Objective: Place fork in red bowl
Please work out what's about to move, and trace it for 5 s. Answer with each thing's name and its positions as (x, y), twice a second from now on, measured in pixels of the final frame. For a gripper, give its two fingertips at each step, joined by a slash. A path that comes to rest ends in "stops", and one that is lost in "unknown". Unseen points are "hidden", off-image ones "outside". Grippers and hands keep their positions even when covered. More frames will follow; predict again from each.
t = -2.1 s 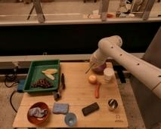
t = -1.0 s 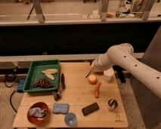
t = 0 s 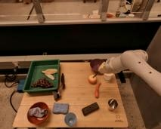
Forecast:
black-handled fork: (99, 72) (103, 72) (94, 80) (85, 90) (79, 95) (75, 97) (68, 101) (66, 102) (63, 103) (61, 103) (58, 104)
robot's right gripper: (99, 72)/(98, 71) (104, 72)/(103, 71) (96, 78)/(95, 78) (85, 90)/(84, 90) (80, 96)/(79, 97) (76, 97)/(76, 98) (68, 101)/(67, 102) (60, 101)/(60, 102) (57, 106)/(55, 109) (52, 104)/(52, 105) (48, 106)/(47, 107)

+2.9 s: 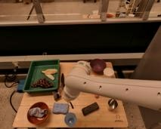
black-handled fork: (69, 101) (66, 102) (64, 102) (61, 103) (59, 104) (56, 105) (54, 106) (51, 106) (49, 107) (46, 108) (44, 109)
robot's right gripper: (70, 101)/(69, 102) (61, 101)/(61, 102) (57, 105)/(56, 108) (53, 104)/(52, 105) (48, 106)/(47, 107) (47, 107)/(46, 108) (46, 107)/(46, 108) (46, 107)/(45, 109) (45, 108)/(44, 110) (44, 109)/(44, 111) (43, 110)/(43, 111)

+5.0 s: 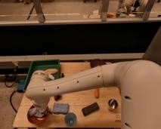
black-handled fork: (44, 109) (43, 109) (43, 109) (42, 109) (42, 109) (41, 109) (41, 109) (40, 109) (40, 109) stops
robot's right gripper: (43, 110)/(43, 111) (44, 110)/(43, 112) (44, 111)/(43, 112) (44, 110)/(43, 114) (44, 110)/(43, 117) (45, 109)/(43, 119) (41, 112)/(41, 114) (36, 111)/(36, 112) (34, 109)/(34, 110) stops

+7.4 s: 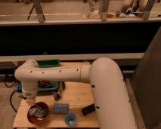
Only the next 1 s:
robot's right gripper: (32, 106)/(32, 107) (32, 105)/(31, 110) (31, 101)/(29, 116)

